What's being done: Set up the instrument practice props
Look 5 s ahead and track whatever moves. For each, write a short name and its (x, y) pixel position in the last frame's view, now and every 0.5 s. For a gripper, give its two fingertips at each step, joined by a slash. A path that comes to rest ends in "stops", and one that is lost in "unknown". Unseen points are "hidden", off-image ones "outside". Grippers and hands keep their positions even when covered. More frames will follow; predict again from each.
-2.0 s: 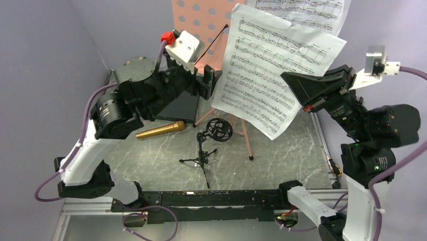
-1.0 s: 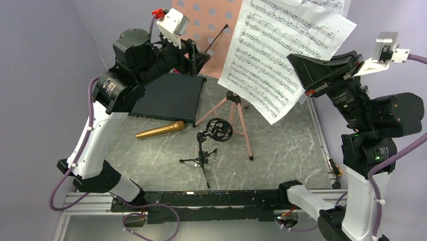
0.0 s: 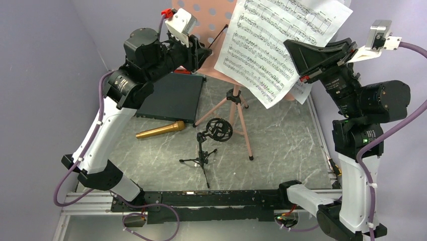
sheet music page: (272, 39) (268, 37) (265, 35) (258, 34) (247, 34) (231, 34) (216, 35) stops
robot's left gripper: (205, 46)/(212, 51) (208, 51)/(209, 52) (206, 52)/(206, 52) (207, 55)/(207, 55) (208, 56)/(208, 56) (208, 56)/(208, 56) (207, 56)/(209, 58) (198, 52)/(209, 64) (184, 61)/(202, 77) (166, 98)/(185, 108) (160, 133)/(178, 134)
robot's right gripper: (286, 38)/(287, 38) (283, 38)/(283, 38) (285, 36)/(285, 36) (279, 33)/(279, 33) (256, 35)/(256, 35) (233, 33)/(233, 33) (223, 36)/(225, 35) (231, 40)/(240, 34) (243, 59)/(258, 48) (248, 99)/(260, 85) (245, 132)/(256, 123)

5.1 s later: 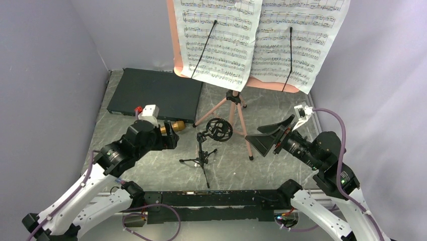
gold microphone: (161, 130) (161, 130) (162, 130) (163, 130) (162, 142) (162, 150) (162, 140) (167, 135) (172, 135) stops
robot's left gripper: (159, 137)/(178, 137) (165, 137)/(183, 139) (163, 121)/(180, 124) (167, 124)/(182, 127) (166, 133)/(178, 135) (167, 137)/(176, 138) (165, 126)/(174, 126) (166, 117)/(174, 123) (177, 125)/(182, 134) stops
robot's right gripper: (246, 135)/(258, 127) (242, 139)/(254, 134) (239, 141)/(252, 136) (237, 140)/(250, 136) (237, 139)/(250, 135) (239, 139)/(252, 135) (236, 140)/(249, 135) (229, 141)/(237, 137) (224, 137)/(229, 135) (223, 139)/(224, 139) (227, 143)/(228, 143)

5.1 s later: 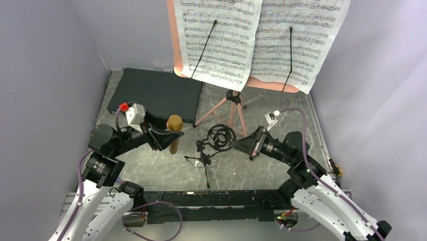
gold microphone: (174, 132) (173, 127) (171, 125) (173, 119) (185, 98) (214, 103) (236, 109) (250, 113) stops
black tripod microphone stand: (211, 150) (219, 149) (225, 148) stops
robot's left gripper: (179, 122)/(183, 131) (177, 116)/(181, 125) (174, 114)/(179, 124) (175, 108)/(179, 119) (188, 83)/(190, 93) (223, 85)/(225, 96) (252, 101)/(257, 113) (264, 103)/(269, 116) (265, 106)/(270, 120) (262, 106)/(267, 120) (266, 104)/(271, 118)
robot's right gripper: (230, 143)/(231, 144) (237, 143)/(238, 144) (241, 142)/(244, 145) (241, 141)/(249, 145) (252, 136)/(264, 137) (247, 137)/(263, 139) (252, 137)/(268, 139) (252, 131)/(270, 132) (253, 116)/(270, 119) (259, 109)/(273, 115) (266, 115)/(282, 121)

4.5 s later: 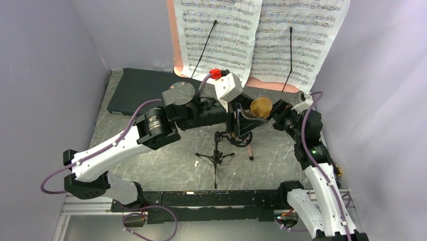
gold microphone: (250, 116) (252, 115) (260, 116) (257, 120) (250, 126) (246, 131) (238, 138) stops
robot's left gripper: (262, 106)/(267, 120) (266, 104)/(271, 118) (273, 105)/(279, 118) (268, 109)/(275, 120) (261, 114)/(268, 125) (257, 116)/(266, 129) (253, 111)/(267, 130) (224, 99)/(240, 114) (179, 113)/(196, 119) (153, 123)/(170, 122) (139, 122)/(156, 117)
robot's right gripper: (259, 109)/(273, 114) (266, 115)/(282, 121) (265, 123)/(280, 129) (263, 125)/(278, 131) (262, 126)/(277, 131) (260, 127)/(276, 132) (260, 127)/(275, 132) (260, 127)/(275, 132) (261, 127)/(277, 132) (265, 128)/(281, 133) (274, 125)/(292, 131)

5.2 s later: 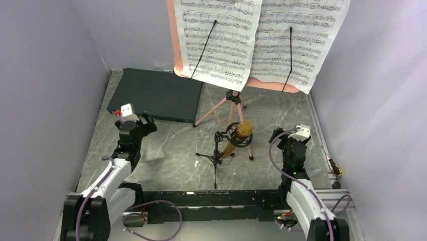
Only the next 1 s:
robot's right gripper: (275, 130)/(293, 135) (275, 122)/(293, 126) (274, 114)/(292, 117)

